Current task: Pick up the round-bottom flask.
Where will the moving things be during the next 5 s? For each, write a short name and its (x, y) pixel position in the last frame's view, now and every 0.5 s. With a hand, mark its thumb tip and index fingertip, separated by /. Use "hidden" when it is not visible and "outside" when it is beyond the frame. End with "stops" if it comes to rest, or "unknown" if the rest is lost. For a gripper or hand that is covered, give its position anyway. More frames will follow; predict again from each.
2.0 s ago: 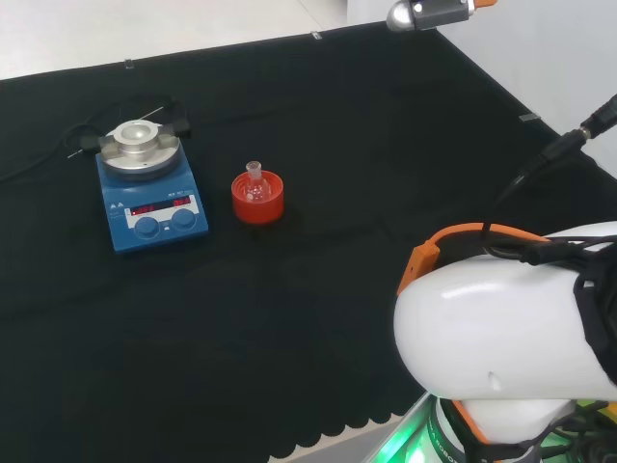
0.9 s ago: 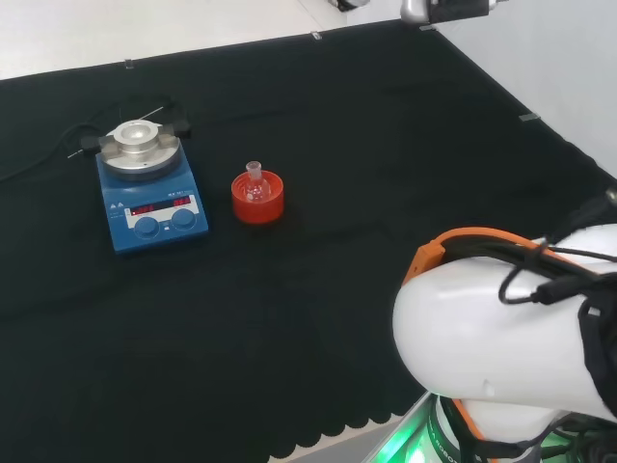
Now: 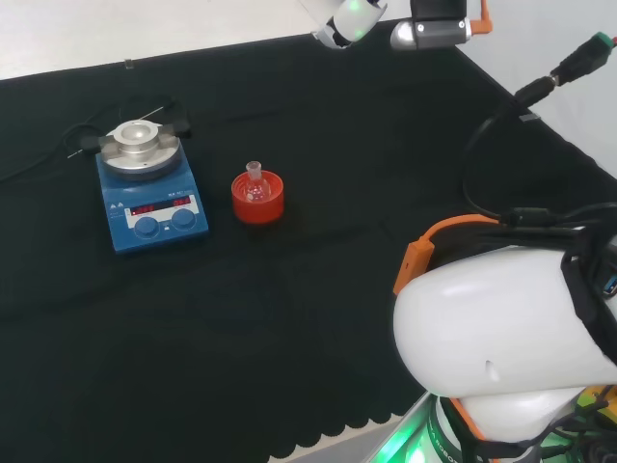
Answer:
robot hand: (319, 37)/(339, 2) (325, 55)/(347, 16) (319, 69)/(340, 32) (311, 89)/(329, 55) (302, 103)/(318, 71) (290, 114)/(305, 82) (282, 123)/(295, 93) (277, 133)/(289, 105) (271, 132)/(283, 104) (264, 124)/(274, 96) (257, 133)/(266, 108)

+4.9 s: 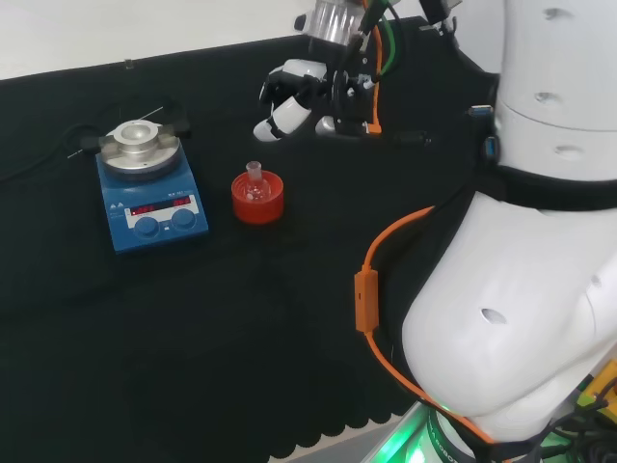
robot hand: (258, 132)/(268, 107) (250, 136)/(258, 113) (246, 141)/(253, 120) (245, 150)/(251, 131) (244, 157)/(248, 139) (242, 164)/(244, 146) (241, 168)/(241, 149) (247, 175)/(248, 158) (250, 179)/(249, 163) (252, 182)/(249, 164) (254, 185)/(249, 165)

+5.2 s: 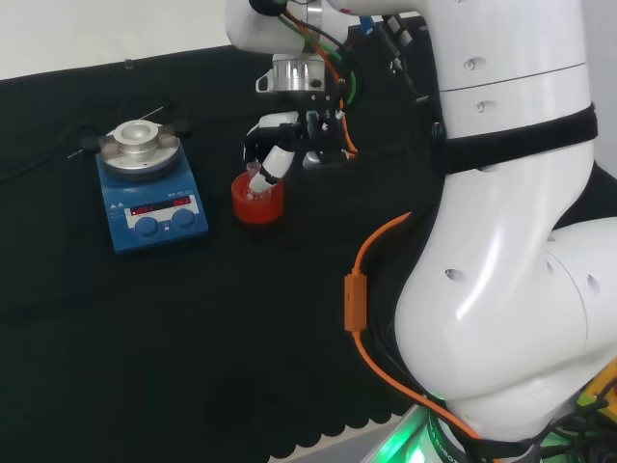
glass round-bottom flask: (256, 186) (257, 187) (258, 188) (259, 188) (259, 185) (258, 181) (254, 179) (251, 176) (253, 170) (251, 166) (248, 164)
robot hand: (255, 186)/(249, 165) (256, 186)/(250, 168) (258, 186)/(251, 171) (259, 185)/(253, 173) (256, 178)/(254, 169) (255, 174)/(253, 164) (251, 171)/(247, 161) (248, 168)/(244, 158) (250, 161)/(245, 152) (248, 158)/(242, 149) (244, 155)/(238, 147)

